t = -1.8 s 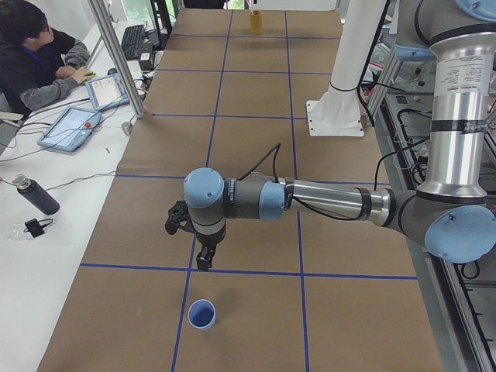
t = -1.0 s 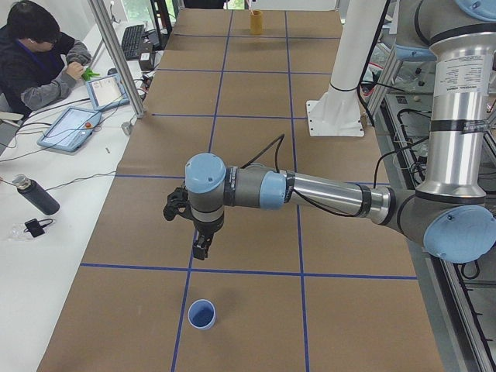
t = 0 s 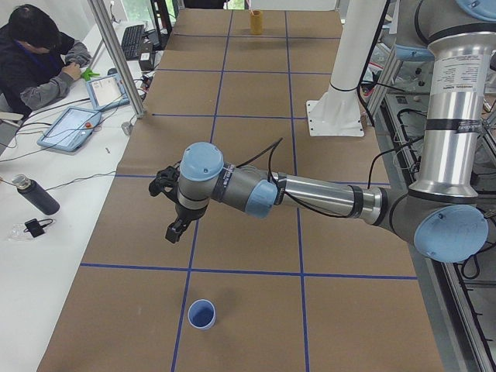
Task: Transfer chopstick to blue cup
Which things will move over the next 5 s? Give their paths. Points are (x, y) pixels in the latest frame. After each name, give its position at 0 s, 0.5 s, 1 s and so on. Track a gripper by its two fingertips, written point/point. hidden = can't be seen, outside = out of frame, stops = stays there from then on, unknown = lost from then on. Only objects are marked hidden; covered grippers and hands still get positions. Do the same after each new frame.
blue cup: (201, 315) (201, 315) (201, 315) (201, 313) (200, 308) (199, 304) (200, 278) (204, 215) (210, 155) (231, 123) (246, 105)
left gripper: (170, 242)/(176, 237) (175, 280)/(181, 275) (184, 304)/(189, 299) (189, 314)/(194, 309) (191, 309)/(195, 305) (192, 303)/(196, 300) (195, 276)/(198, 274) (202, 211)/(204, 208) (210, 148)/(212, 146) (231, 116)/(232, 114) (246, 98)/(247, 96)

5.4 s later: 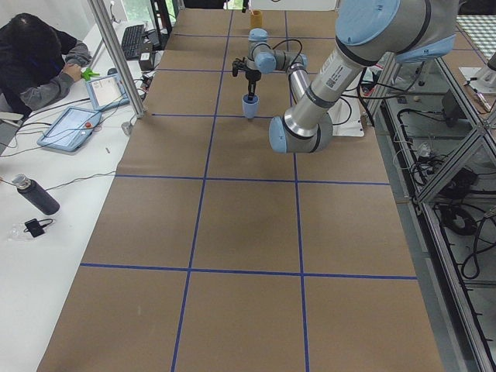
left gripper: (250, 100)/(251, 98) (252, 101)/(253, 99) (248, 97)/(250, 94) (219, 115)/(223, 115) (182, 141)/(187, 146) (166, 169)/(173, 173) (156, 197)/(165, 200) (147, 225)/(157, 227) (146, 234)/(157, 236) stops

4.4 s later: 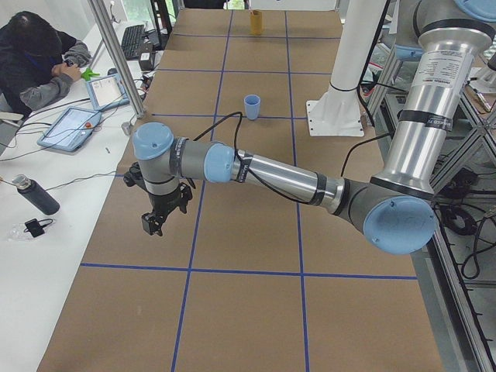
pink chopstick: hidden hidden hidden hidden hidden hidden hidden hidden (228, 45) (235, 65) (241, 75)
left gripper: (149, 233)/(160, 235) (149, 234)/(160, 235) (149, 234)/(160, 235) (150, 234)/(160, 236) (152, 236)/(163, 237) (156, 240)/(167, 241) (166, 251)/(176, 250) (172, 256)/(181, 254) (175, 258)/(183, 255) stops
right gripper: outside outside outside outside outside outside outside outside (217, 23)/(219, 23) (225, 44)/(228, 43) (230, 54)/(233, 53)

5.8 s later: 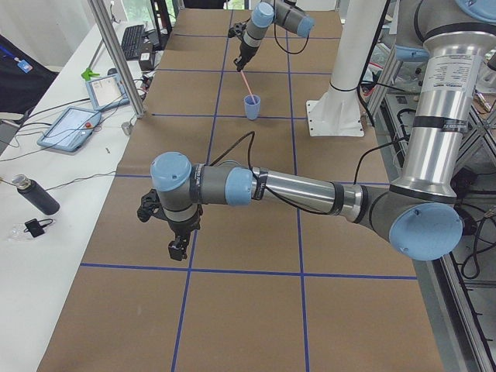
left gripper: (175, 260)/(184, 257) (177, 260)/(185, 257) (178, 261)/(186, 257) (188, 269)/(195, 264) (196, 273)/(202, 267) (200, 271)/(206, 266) (204, 270)/(209, 264) stops
right gripper: (238, 71)/(241, 70) (230, 64)/(233, 62) (222, 57)/(225, 53) (211, 35)/(213, 32) outside outside outside outside outside outside outside

